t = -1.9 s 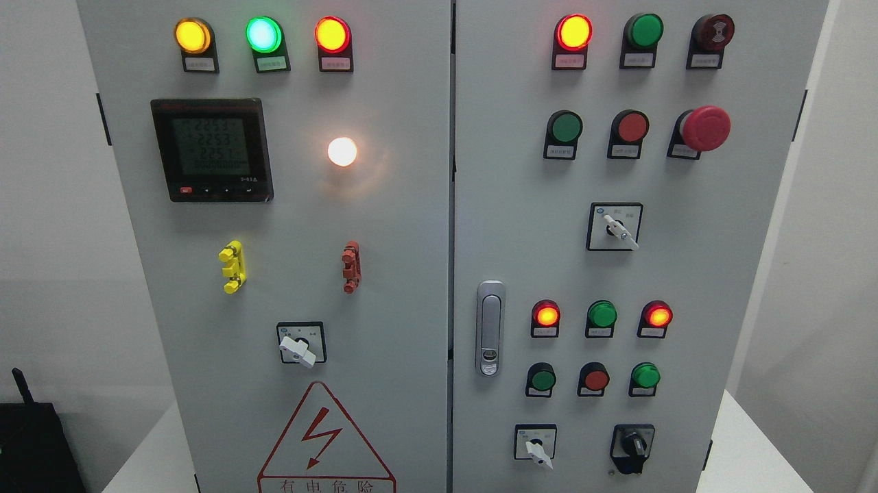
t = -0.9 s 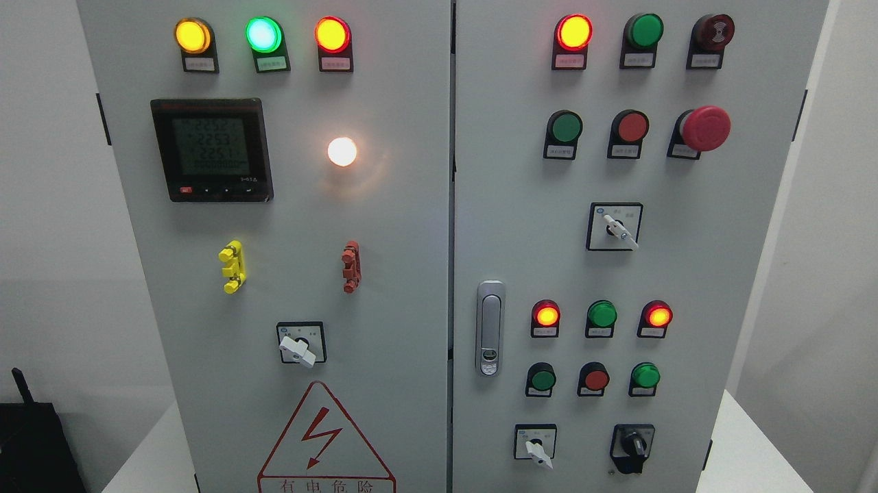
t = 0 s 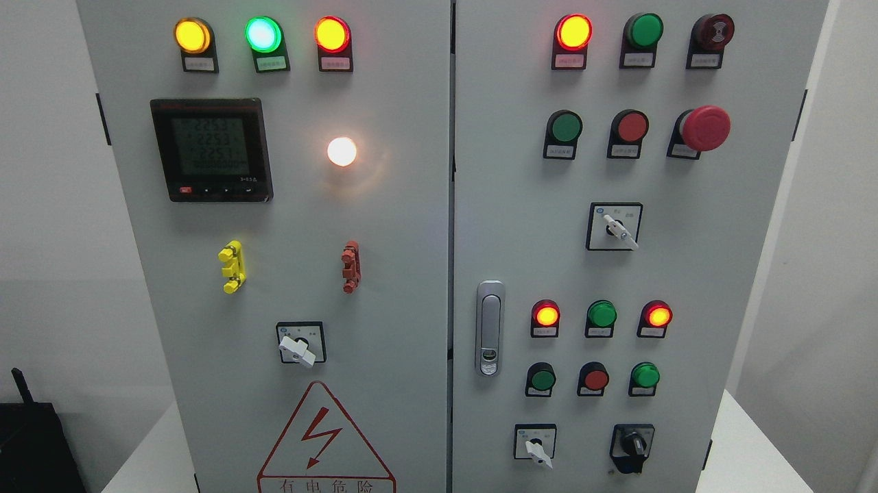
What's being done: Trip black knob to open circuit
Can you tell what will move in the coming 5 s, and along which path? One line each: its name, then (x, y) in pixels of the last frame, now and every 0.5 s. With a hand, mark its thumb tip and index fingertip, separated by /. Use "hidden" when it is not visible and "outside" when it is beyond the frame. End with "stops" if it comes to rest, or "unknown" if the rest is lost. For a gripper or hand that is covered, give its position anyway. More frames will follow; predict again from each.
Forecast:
robot hand: outside (650, 492)/(657, 482) (648, 492)/(653, 471) (644, 492)/(649, 469) (642, 492)/(646, 466) (640, 492)/(645, 464) (638, 492)/(644, 463) (637, 492)/(643, 463) (634, 492)/(641, 464) stops

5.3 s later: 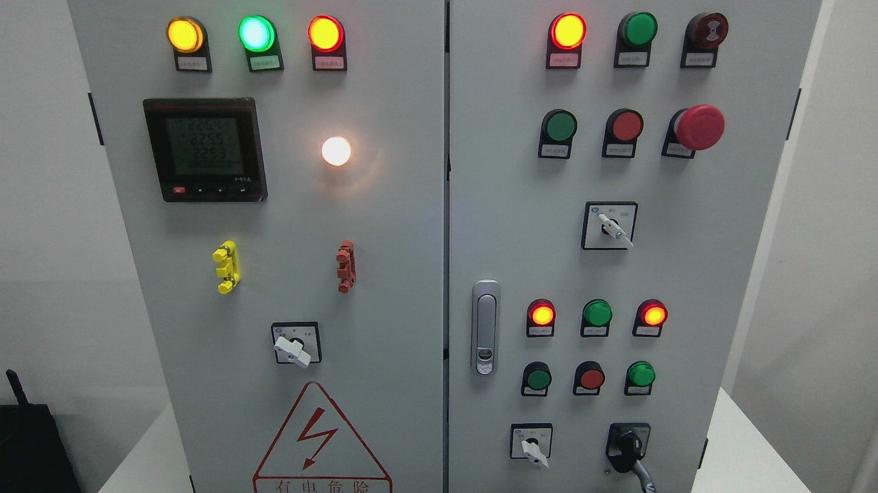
robot hand: (628, 492)/(637, 464) (626, 492)/(635, 464) (623, 492)/(633, 465) (614, 492)/(626, 468) (609, 492)/(621, 469) (608, 492)/(620, 470) (608, 492)/(620, 470) (610, 492)/(622, 470) (612, 492)/(624, 470) stops

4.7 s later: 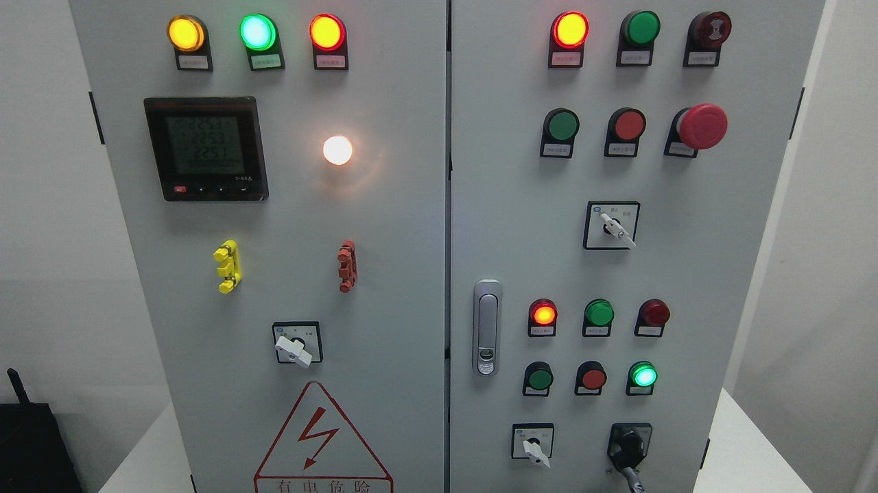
robot hand: (616, 492)/(627, 470) (618, 492)/(629, 470) (628, 492)/(636, 466) (634, 492)/(641, 464) (646, 492)/(645, 459) (652, 492)/(651, 462) (667, 492)/(663, 463) outside outside outside outside

